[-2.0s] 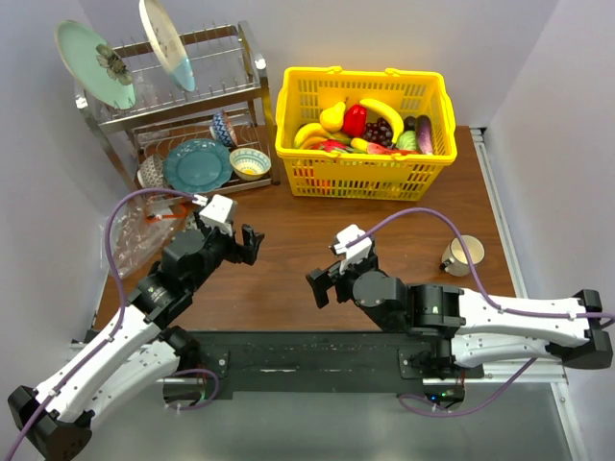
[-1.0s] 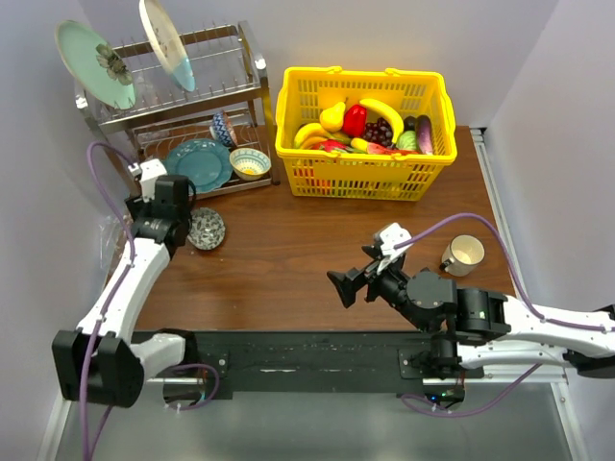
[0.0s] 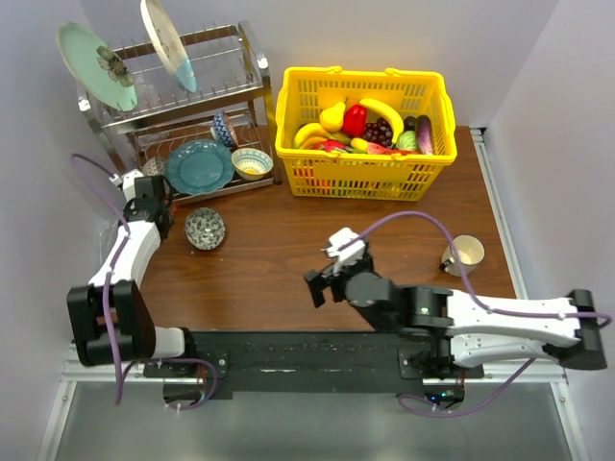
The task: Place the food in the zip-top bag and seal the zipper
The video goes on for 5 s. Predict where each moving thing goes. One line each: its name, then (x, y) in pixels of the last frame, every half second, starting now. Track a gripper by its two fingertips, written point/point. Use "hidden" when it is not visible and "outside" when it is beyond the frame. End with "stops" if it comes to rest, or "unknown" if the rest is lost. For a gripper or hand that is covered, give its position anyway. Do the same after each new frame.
clear zip-top bag with orange zipper: (135, 236) (126, 239) (118, 242) (111, 234) (111, 226) (109, 232) (124, 244) (138, 257) (153, 269) (166, 280) (172, 279)
metal dish rack with dishes: (182, 114) (183, 118) (183, 121) (182, 118) (178, 112) (173, 111) (173, 115) (172, 119) stops
robot's left gripper: (152, 229)/(152, 229) (139, 238)/(139, 238) (126, 219)/(126, 219) (116, 201)/(116, 201) (115, 186)/(115, 186) (115, 183)/(115, 183) (121, 195)/(121, 195) (135, 212)/(135, 212) (179, 227)/(179, 227) (203, 240)/(203, 240) (216, 246)/(216, 246)
robot's right gripper: (305, 274)/(338, 251) (264, 245)/(294, 228) (251, 230)/(272, 221) (254, 234)/(274, 225) (257, 232)/(277, 223) (260, 236)/(280, 227) (243, 218)/(265, 209) (247, 209)/(262, 204) (222, 212)/(234, 208) (211, 217)/(223, 213) (211, 220)/(226, 214)

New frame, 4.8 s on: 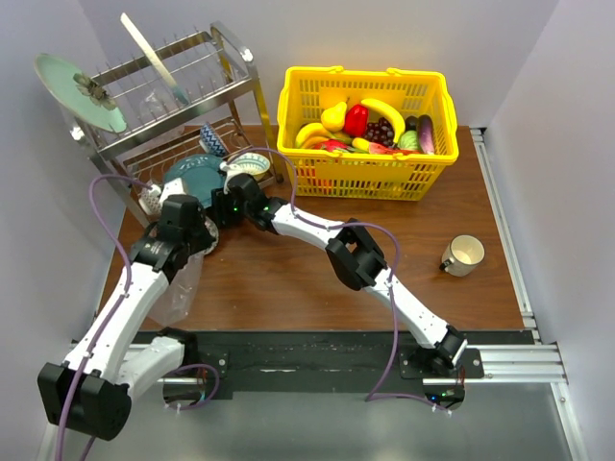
black-and-white speckled bowl: (199, 234) (204, 233) (208, 231) stops
robot's left gripper: (208, 236)/(208, 236) (213, 241)/(222, 238) (184, 227)/(216, 217) (148, 224)/(177, 208) (135, 232)/(162, 212) (129, 226)/(154, 205) (125, 220)/(150, 200) (120, 214)/(148, 194) (109, 208)/(138, 192) (113, 197)/(118, 194) (114, 196)/(121, 193)
robot's right gripper: (211, 217)/(223, 213) (224, 229)/(246, 221) (234, 250)/(256, 244) (199, 277)/(219, 268) (198, 286)/(198, 286) (204, 281)/(204, 280) (198, 277)/(201, 275) (192, 283)/(200, 279) (191, 283)/(198, 280) (193, 283)/(196, 281) (198, 287)/(199, 286)

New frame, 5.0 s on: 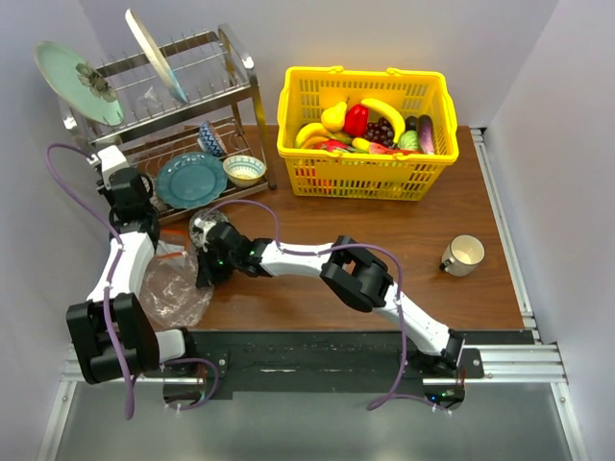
clear zip-top bag with orange zipper: (174, 281) (173, 280) (174, 280) (194, 284) (222, 278) (253, 249) (273, 230) (280, 234) (275, 239) stops
black-and-white speckled bowl: (209, 229) (208, 230) (208, 230) (210, 225) (211, 223) (208, 230) (199, 237) (197, 238) (203, 235) (209, 231) (213, 227)
robot's left gripper: (114, 195)/(120, 192) (112, 189)/(119, 186) (111, 179)/(118, 177) (110, 179)/(118, 177) (112, 184)/(120, 182) (118, 194)/(125, 190) (88, 186)/(117, 169) (126, 205)/(158, 189) (196, 204)/(218, 194) (222, 209)/(238, 200) (241, 211)/(248, 208)
robot's right gripper: (197, 286)/(198, 286) (198, 285)/(198, 285) (196, 285)/(196, 285) (225, 289)/(225, 289) (248, 284)/(248, 284) (276, 247)/(276, 246) (291, 237)/(291, 237) (300, 243)/(300, 243) (296, 249)/(296, 248) (293, 252)/(294, 252) (290, 252)/(291, 252)

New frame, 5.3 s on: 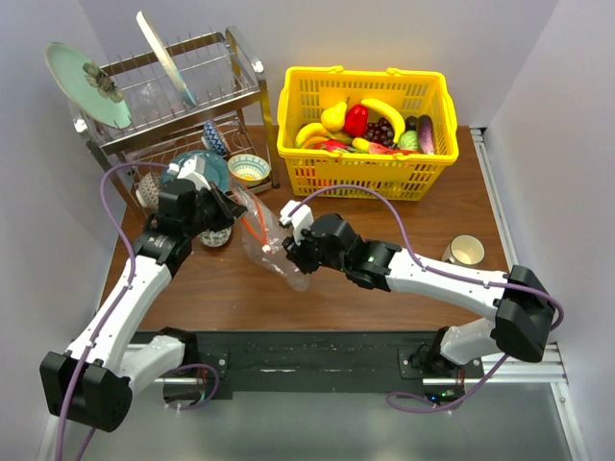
clear zip-top bag with orange zipper: (268, 239) (269, 219) (271, 229) (272, 239) (273, 240) (279, 249) (282, 252) (284, 250) (281, 245) (273, 238) (270, 230)
robot's left gripper: (245, 208)/(245, 208) (256, 197)/(256, 197) (294, 209)/(294, 209) (293, 224)/(293, 224) (292, 227)/(292, 227) (294, 232)/(294, 232) (261, 226)/(261, 226) (273, 233)/(290, 238) (277, 237)/(277, 237) (271, 231)/(271, 231) (268, 224)/(268, 224)
robot's right gripper: (287, 257)/(294, 247) (294, 259)/(311, 239) (304, 236)/(322, 230) (311, 247)/(326, 246) (300, 246)/(317, 242) (308, 247)/(308, 247) (325, 247)/(325, 247) (316, 250)/(316, 250) (315, 248)/(327, 246) (333, 177)/(348, 176) (384, 122)/(404, 126)

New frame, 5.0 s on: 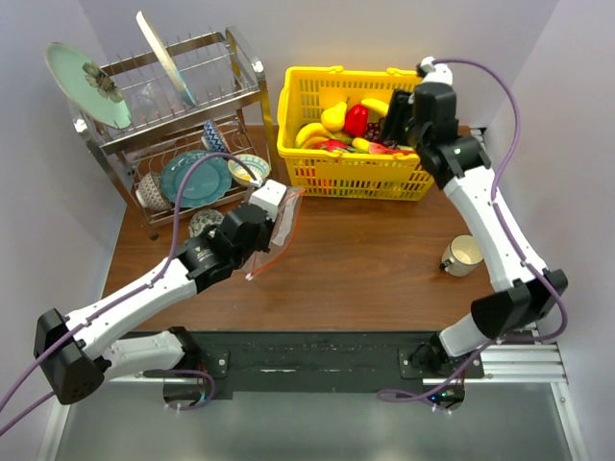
clear zip-top bag with orange zipper: (269, 230) (275, 232) (278, 235) (278, 235) (278, 235) (278, 235) (277, 236) (276, 236) (276, 234) (276, 234) (278, 241)
purple eggplant: hidden hidden hidden hidden hidden (366, 110) (319, 170) (310, 232) (302, 256) (297, 246) (298, 237)
robot's left gripper: (268, 224)/(268, 224) (274, 227)/(274, 227) (275, 228)/(275, 228) (276, 228)/(276, 228) (276, 229)/(276, 229) (276, 228)/(276, 228) (276, 228)/(276, 228) (274, 230)/(274, 230) (275, 227)/(275, 227) (287, 229)/(287, 229) (295, 237)/(295, 237)
robot's right gripper: (384, 123)/(404, 126) (396, 116)/(417, 118) (407, 137)/(430, 134) (418, 141)/(431, 138) (406, 120)/(420, 120) (374, 100)/(386, 100) (314, 176)/(324, 172) (304, 245)/(312, 242) (297, 260)/(305, 259) (290, 239)/(298, 243) (289, 221)/(304, 231)

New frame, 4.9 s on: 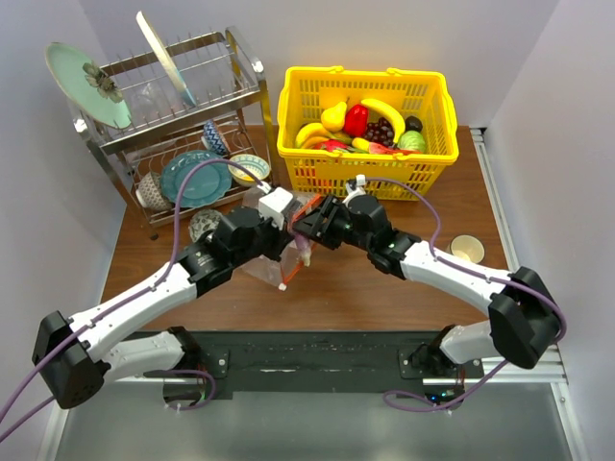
clear zip-top bag with orange zipper: (278, 239) (280, 246) (292, 237) (290, 225) (246, 224) (262, 237) (270, 239) (272, 240) (272, 240) (272, 238) (273, 235)
purple eggplant: (300, 238) (292, 234) (299, 233) (295, 238) (230, 247) (234, 252) hidden hidden hidden hidden hidden
green lime: hidden hidden hidden hidden hidden hidden hidden hidden hidden (370, 169) (337, 208)
robot's left gripper: (293, 236)/(293, 236) (297, 233)/(297, 233) (294, 218)/(294, 218) (257, 203)/(257, 203) (243, 204)/(243, 204) (272, 220)/(272, 220) (280, 230)/(280, 230) stops
robot's right gripper: (292, 225)/(303, 233) (302, 218)/(319, 223) (316, 237)/(317, 237) (320, 211)/(336, 209) (336, 162)/(358, 161) (372, 120)/(399, 123) (384, 148)/(416, 148) (376, 168)/(405, 167) (376, 166)/(399, 166) (380, 115)/(406, 117) (318, 182)/(337, 179)

